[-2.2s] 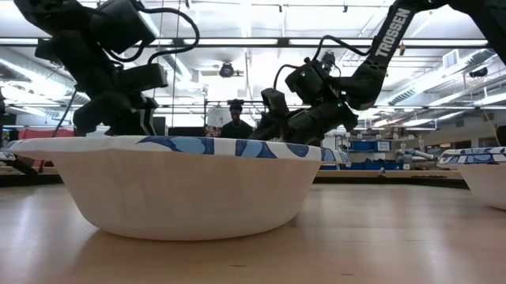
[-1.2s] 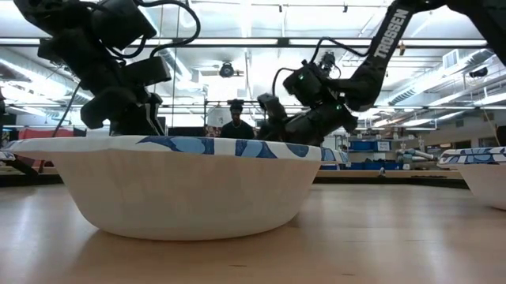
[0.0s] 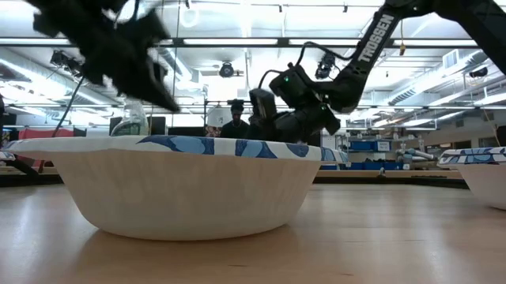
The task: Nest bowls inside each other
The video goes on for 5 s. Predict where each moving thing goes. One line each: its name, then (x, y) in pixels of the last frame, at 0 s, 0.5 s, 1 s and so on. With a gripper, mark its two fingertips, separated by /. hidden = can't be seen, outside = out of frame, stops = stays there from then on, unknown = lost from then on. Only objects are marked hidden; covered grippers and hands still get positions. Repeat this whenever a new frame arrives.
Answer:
blue-patterned paper bowl: hidden (231, 153) (276, 139) (321, 162) (336, 175) (339, 177) (340, 177) (342, 177) (345, 168) (345, 165) (341, 168)
robot's left gripper: (179, 110)/(176, 111) (179, 63)/(175, 60) (176, 65)/(173, 63) (177, 65)/(173, 62) (191, 82)/(189, 79) (218, 131)/(217, 131) (217, 133)/(216, 133) (217, 132)/(216, 133) (202, 103)/(200, 102) (199, 74)/(197, 72) (197, 77)/(195, 75)
robot's right gripper: (227, 155)/(229, 161) (243, 134)/(244, 138) (286, 97)/(287, 101) (326, 83)/(327, 88) (358, 123)/(362, 131) (360, 160)/(374, 174) (352, 180)/(363, 187) (352, 179)/(357, 183) (352, 154)/(356, 161) (356, 132)/(359, 140) (354, 143)/(355, 145)

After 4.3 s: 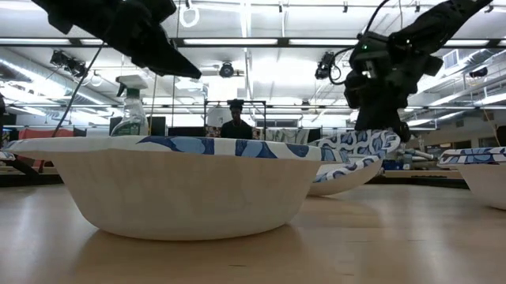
blue-patterned paper bowl: (346, 163) (342, 166) (338, 170) (341, 173) (343, 176) (346, 177) (350, 172) (355, 167) (372, 157) (440, 128) (493, 124)
robot's right gripper: (355, 129)/(358, 137) (355, 143)/(357, 149) (352, 143)/(352, 143) (357, 117)/(357, 117) (365, 137)/(367, 144) (363, 162)/(372, 174) (366, 182)/(375, 188) (365, 181)/(368, 184) (359, 141)/(361, 145) (442, 85)/(443, 93) outside

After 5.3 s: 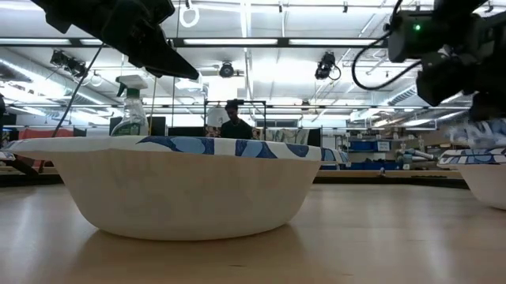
blue-patterned paper bowl: (503, 144) (504, 158) (504, 164) (504, 164) (504, 164) (504, 164) (504, 164) (504, 164) (504, 166) stops
blue-patterned paper bowl: (180, 185) (180, 185) (180, 185) (180, 185) (191, 185) (225, 178) (279, 142) (409, 36) (498, 117) (502, 159) (502, 159)
robot's left gripper: (197, 77)/(196, 75) (197, 77)/(196, 75) (179, 90)/(175, 89) (136, 85)/(123, 82) (127, 89)/(114, 85) (119, 88)/(105, 84) (116, 87)/(100, 83) (130, 84)/(117, 80) (145, 67)/(133, 64) (149, 63)/(137, 60) (147, 58)/(136, 55)
robot's right gripper: outside (445, 86)/(445, 102) (309, 103)/(313, 120) (258, 144)/(270, 159) (262, 173)/(271, 183) (270, 179)/(273, 182) (297, 125)/(298, 130) (402, 34)/(399, 43) (504, 83)/(500, 89) outside (366, 60)/(367, 77)

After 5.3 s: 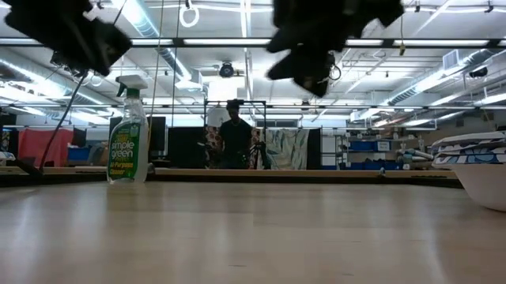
blue-patterned paper bowl: (503, 169) (503, 169) (503, 169) (503, 169) (503, 169) (503, 169) (503, 169) (503, 169) (495, 170) (484, 172) (484, 172)
blue-patterned paper bowl: (502, 159) (502, 159) (502, 159) (502, 159) (502, 159) (502, 159) (502, 159) (502, 159) (495, 160) (484, 160) (484, 160)
blue-patterned paper bowl: (502, 180) (502, 180) (502, 180) (502, 180) (502, 180) (502, 180) (502, 180) (502, 180) (495, 182) (484, 185) (484, 185)
blue-patterned paper bowl: (2, 158) (2, 158) (3, 155) (23, 150) (43, 144) (114, 118) (333, 43) (444, 44) (485, 97) (482, 148) (482, 148)
robot's left gripper: (106, 73)/(92, 66) outside outside outside outside (160, 90)/(157, 87) (289, 46)/(288, 43) (394, 48)/(395, 45) (459, 91)/(463, 87) (455, 105)/(474, 89) (392, 88)/(397, 82)
robot's right gripper: (272, 53)/(272, 77) (192, 87)/(193, 107) (192, 104)/(193, 121) (211, 105)/(212, 120) (265, 47)/(265, 60) (321, 42)/(322, 51) (345, 40)/(347, 48) (348, 37)/(351, 43) (348, 30)/(352, 37) (348, 29)/(351, 36) (377, 35)/(379, 44)

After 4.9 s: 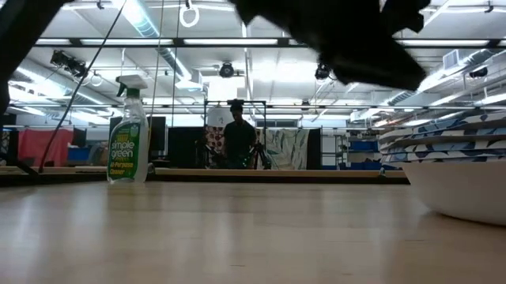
blue-patterned paper bowl: (484, 172) (484, 172) (484, 172) (475, 174) (471, 174) (473, 180) (492, 171) stops
blue-patterned paper bowl: (484, 160) (484, 160) (484, 160) (475, 162) (471, 163) (473, 173) (492, 163) stops
blue-patterned paper bowl: (484, 185) (484, 185) (484, 185) (475, 187) (471, 188) (473, 189) (492, 183) stops
blue-patterned paper bowl: (482, 148) (482, 148) (482, 148) (473, 148) (470, 148) (472, 166) (492, 155) stops
robot's left gripper: (417, 84)/(423, 76) (319, 84)/(316, 75) (315, 129)/(307, 121) (342, 171)/(342, 172) (333, 151)/(330, 151) (319, 157)/(318, 159) (272, 95)/(269, 90) (212, 79)/(210, 73) (169, 72)/(167, 68) (144, 80)/(141, 75) (123, 65)/(116, 58)
robot's right gripper: (371, 30)/(373, 38) (464, 58)/(457, 72) outside outside outside outside (422, 72)/(410, 86) (377, 72)/(372, 80) (396, 36)/(392, 45) (401, 37)/(398, 46) (404, 30)/(401, 39)

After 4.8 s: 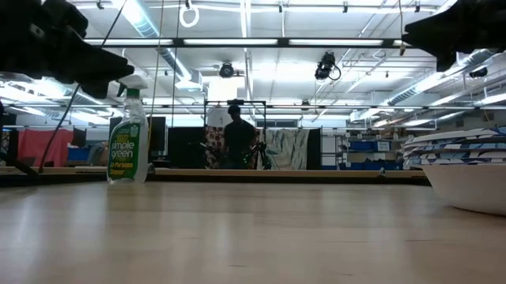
robot's left gripper: (132, 70)/(126, 64) (123, 38)/(115, 28) stops

